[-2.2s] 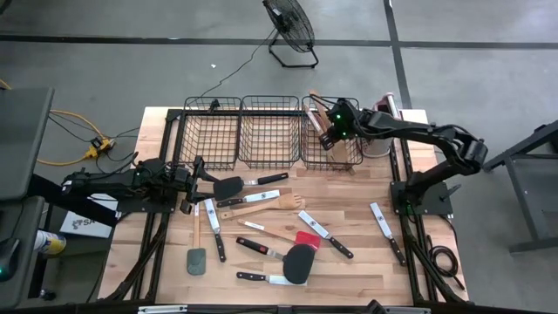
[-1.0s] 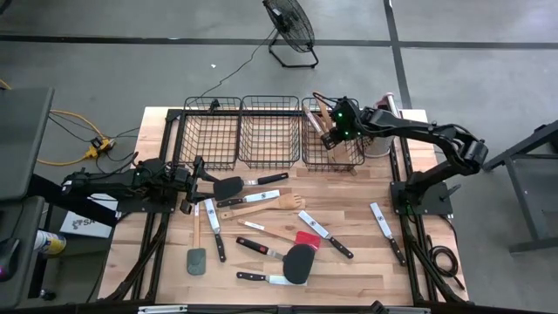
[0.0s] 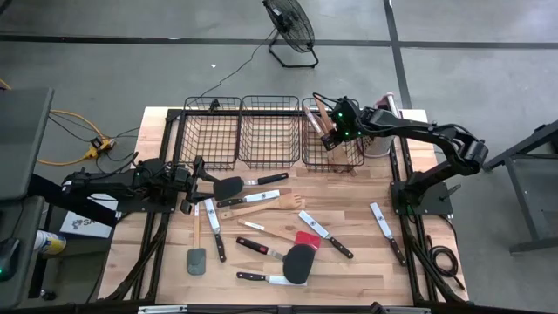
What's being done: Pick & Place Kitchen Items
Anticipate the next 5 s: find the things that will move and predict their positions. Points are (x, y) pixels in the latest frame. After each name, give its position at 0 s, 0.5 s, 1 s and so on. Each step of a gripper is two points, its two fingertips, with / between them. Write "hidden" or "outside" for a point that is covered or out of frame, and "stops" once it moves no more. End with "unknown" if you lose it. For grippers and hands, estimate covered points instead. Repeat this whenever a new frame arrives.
robot's right gripper: (329, 138)/(333, 136) (327, 138)/(334, 134) (329, 133)/(335, 130) (332, 167)/(336, 162) (333, 205)/(336, 198) (334, 231)/(338, 223) (333, 242)/(340, 236) (330, 243)/(340, 231) (331, 247)/(338, 236) (335, 238)/(339, 230) (336, 233)/(338, 230)

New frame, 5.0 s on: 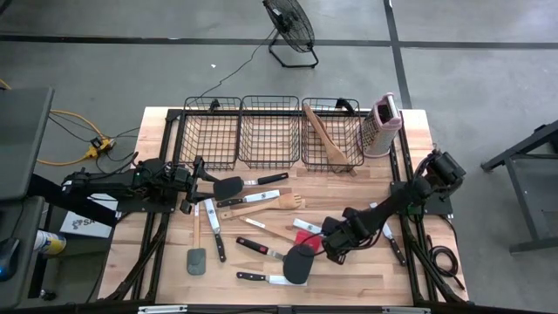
black-handled knife: (324, 233) (317, 203) (289, 173) (283, 159) (277, 147) (269, 143) (264, 141) stops
robot's left gripper: (221, 183)/(218, 196) (221, 183)/(218, 196) (221, 183)/(218, 196) (221, 183)/(218, 195) (217, 176)/(214, 189) (219, 156)/(220, 168) (242, 149)/(245, 162) (265, 147)/(269, 160) (268, 150)/(269, 160) stops
robot's right gripper: (336, 233)/(338, 230) (325, 210)/(327, 207) (293, 178)/(295, 174) (281, 161)/(281, 156) (281, 150)/(281, 145) (268, 149)/(268, 145) (266, 148)/(266, 144) (265, 157)/(265, 152) stops

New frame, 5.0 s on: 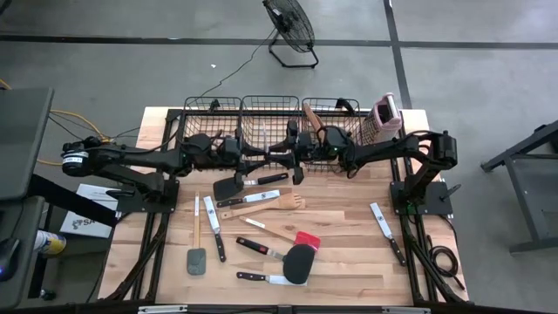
black-handled knife: (265, 145) (265, 146) (264, 145) (265, 143) (266, 133) (267, 117) (274, 121) (275, 122) (273, 121) (272, 118) (273, 124)
robot's left gripper: (269, 152)/(269, 160) (278, 154)/(278, 162) (278, 157)/(278, 162) (277, 157)/(278, 162) (268, 136)/(270, 140) (259, 131)/(262, 134) (266, 135)/(268, 138) (265, 138)/(267, 141) stops
robot's right gripper: (266, 155)/(266, 151) (266, 155)/(265, 151) (265, 156)/(265, 152) (267, 160)/(266, 146) (283, 151)/(287, 136) (287, 148)/(294, 134) (295, 149)/(303, 137) (298, 150)/(306, 137) stops

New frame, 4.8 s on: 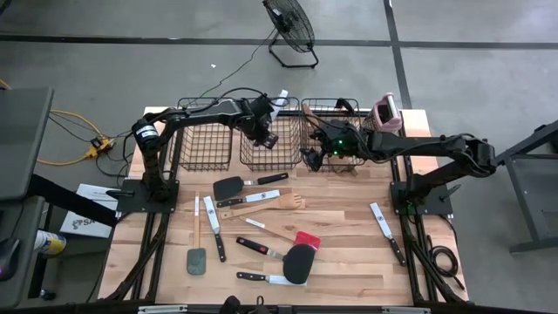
black-handled knife: (271, 118) (276, 133) stops
robot's left gripper: (263, 139)/(266, 141) (261, 138)/(266, 142) (268, 128)/(272, 133) (267, 135)/(270, 142) (274, 138)/(277, 145) (282, 144)/(282, 152) stops
robot's right gripper: (300, 149)/(309, 138) (300, 150)/(310, 138) (309, 149)/(319, 138) (332, 168)/(342, 157) (349, 203)/(362, 194) (366, 235)/(382, 229) (380, 245)/(398, 240) (380, 245)/(397, 240) (380, 247)/(396, 242) (380, 247)/(389, 244) (381, 246)/(384, 245)

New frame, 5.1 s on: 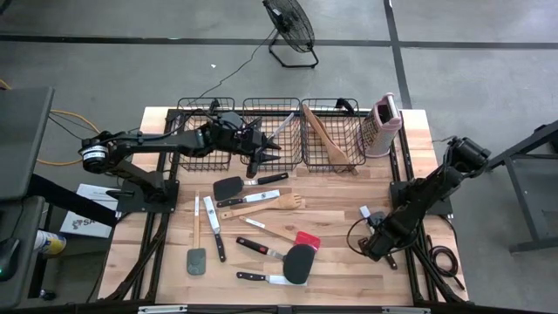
black-handled knife: (378, 237) (350, 226) (337, 193) (314, 169) (296, 150) (283, 147) (282, 144) (282, 143) (278, 136) (271, 127) (265, 118)
robot's left gripper: (281, 147)/(281, 156) (281, 147)/(281, 156) (282, 146)/(282, 154) (282, 146)/(282, 154) (283, 144)/(282, 157) (284, 139)/(283, 158) (283, 142)/(283, 153) (282, 146)/(282, 152) (276, 138)/(278, 142) (261, 133)/(264, 136) (257, 133)/(260, 135)
robot's right gripper: (379, 245)/(382, 244) (350, 232)/(353, 230) (335, 194)/(337, 191) (312, 159)/(313, 156) (293, 152)/(294, 148) (282, 149)/(282, 145) (280, 146)/(280, 142) (280, 146)/(280, 143) (278, 151)/(280, 137) (289, 138)/(295, 127) (296, 138)/(302, 128)

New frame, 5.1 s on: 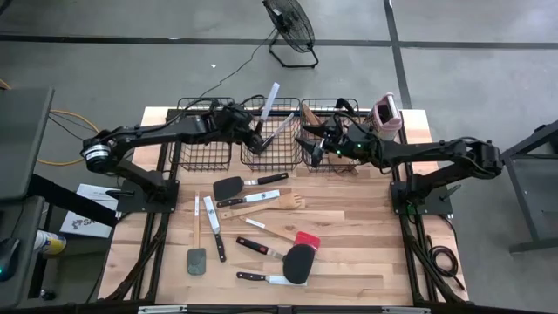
black-handled knife: (264, 116) (267, 124) (270, 131) (272, 135) (276, 147) stops
robot's left gripper: (257, 132)/(260, 134) (262, 136)/(265, 139) (258, 145)/(261, 147) (260, 145)/(264, 148) (260, 145)/(264, 148) (257, 143)/(258, 144) (246, 171)/(246, 171) (243, 177)/(245, 184) (243, 175)/(246, 188) stops
robot's right gripper: (296, 138)/(302, 127) (296, 139)/(303, 129) (297, 141)/(304, 130) (297, 141)/(304, 131) (297, 142)/(304, 132) (299, 147)/(305, 136) (309, 149)/(315, 138) (311, 157)/(317, 144) stops

